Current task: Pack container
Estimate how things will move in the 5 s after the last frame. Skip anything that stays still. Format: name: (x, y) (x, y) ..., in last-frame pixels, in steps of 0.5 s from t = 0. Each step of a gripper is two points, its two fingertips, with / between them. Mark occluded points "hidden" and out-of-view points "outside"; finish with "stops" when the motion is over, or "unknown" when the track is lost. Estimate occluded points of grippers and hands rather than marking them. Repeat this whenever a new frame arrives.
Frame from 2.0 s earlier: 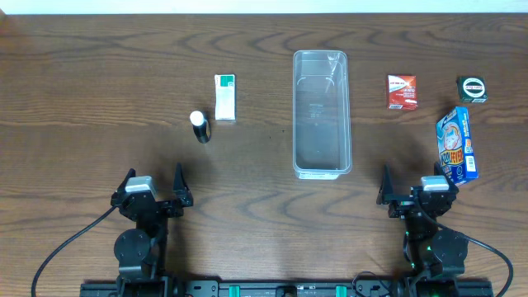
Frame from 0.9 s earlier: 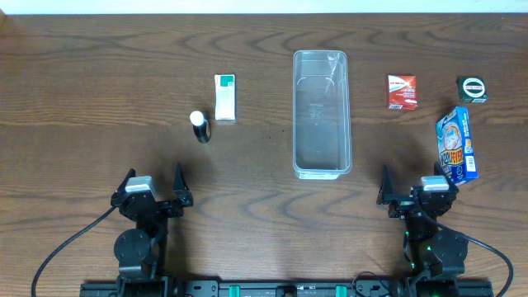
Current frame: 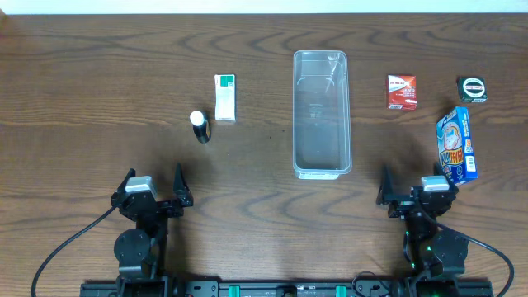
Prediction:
blue KoolFever box: (457, 147) (457, 147) (457, 147) (457, 147) (457, 147) (457, 147) (457, 147) (457, 147) (457, 147) (456, 147) (456, 95)
robot's right gripper: (385, 166)/(431, 164) (383, 166)/(420, 151) (413, 143)/(467, 143) (450, 120)/(501, 127) (474, 117)/(523, 126) (451, 127)/(494, 126) (441, 143)/(472, 143) (446, 146)/(462, 146) (451, 146)/(462, 147) (453, 145)/(460, 145) (458, 93)/(461, 93)

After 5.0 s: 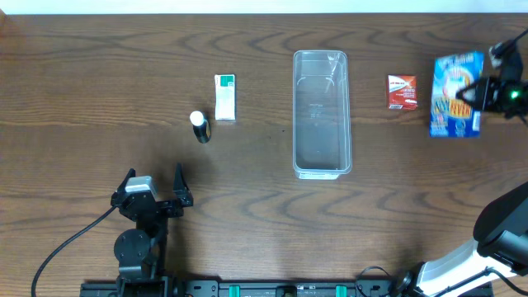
blue KoolFever box: (456, 95) (410, 54) (349, 50) (325, 61) (326, 81) (320, 86) (314, 96) (315, 103) (321, 106) stops
robot's right gripper: (458, 93)/(461, 93) (410, 49)/(413, 50) (351, 44)/(356, 45) (326, 57)/(333, 59) (327, 77)/(333, 79) (321, 80)/(327, 82) (313, 91)/(320, 93) (312, 88)/(321, 91) (329, 71)/(340, 73) (345, 73)/(362, 75) (420, 65)/(444, 71)

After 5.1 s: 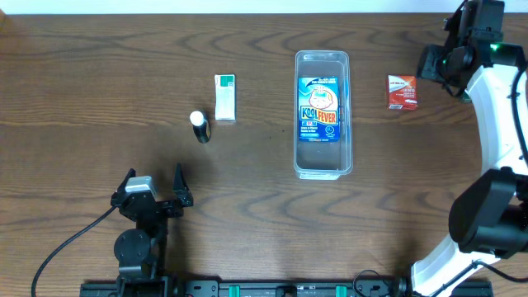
small red box: (402, 92) (402, 92) (402, 92) (402, 92) (402, 92) (402, 92) (404, 90) (412, 74) (364, 71) (325, 90) (325, 98)
robot's right gripper: (419, 66)/(443, 72) (400, 83)/(429, 88) (388, 80)/(422, 84) (385, 88)/(419, 91) (386, 86)/(419, 89) (383, 91)/(416, 94) (391, 91)/(410, 92) (399, 76)/(423, 78) (346, 68)/(373, 69) (311, 86)/(337, 86) (309, 95)/(335, 95)

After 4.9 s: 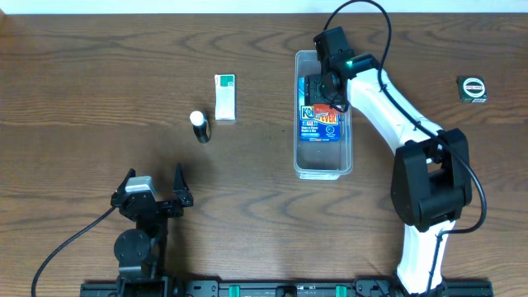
robot's right gripper: (309, 94)/(335, 95) (310, 97)/(335, 97) (306, 97)/(331, 100) (308, 91)/(337, 93) (425, 42)/(475, 42) (469, 63)/(515, 57) (459, 81)/(498, 75) (452, 91)/(489, 89) (460, 93)/(498, 93) (457, 90)/(493, 90) (455, 90)/(492, 90)

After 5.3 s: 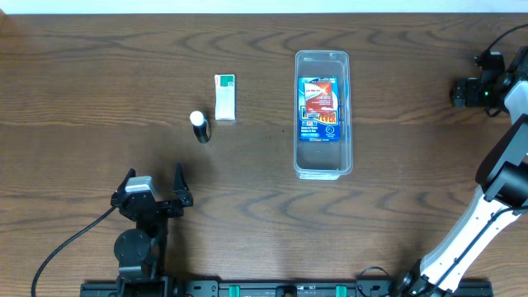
dark green box with round white logo: hidden (470, 89) (470, 89) (476, 77) (451, 54) (380, 51) (339, 69) hidden hidden hidden (320, 95)
robot's right gripper: (452, 93)/(488, 93) (459, 90)/(485, 90) (462, 89)/(483, 90) (461, 86)/(482, 90) (452, 40)/(476, 43) (353, 50)/(377, 51) (328, 71)/(355, 72) (320, 83)/(345, 85) (311, 87)/(336, 88) (309, 92)/(335, 93) (307, 83)/(337, 85)

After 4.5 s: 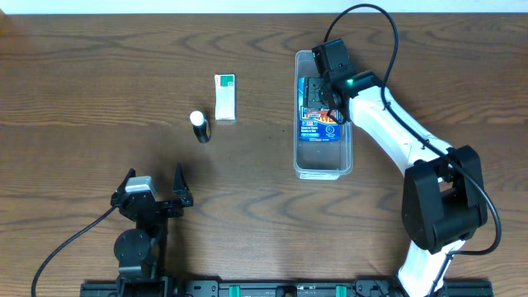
robot's left gripper: (135, 171)/(177, 166) (135, 171)/(177, 166) (135, 171)/(177, 166) (135, 171)/(177, 166) (135, 171)/(177, 166) (135, 172)/(177, 165) (171, 167)/(209, 174) (182, 168)/(218, 180) (170, 144)/(211, 147) (189, 117)/(235, 121) (205, 73)/(249, 73)
robot's right gripper: (309, 92)/(335, 93) (307, 83)/(337, 85) (413, 59)/(458, 74) (473, 91)/(514, 115) stops

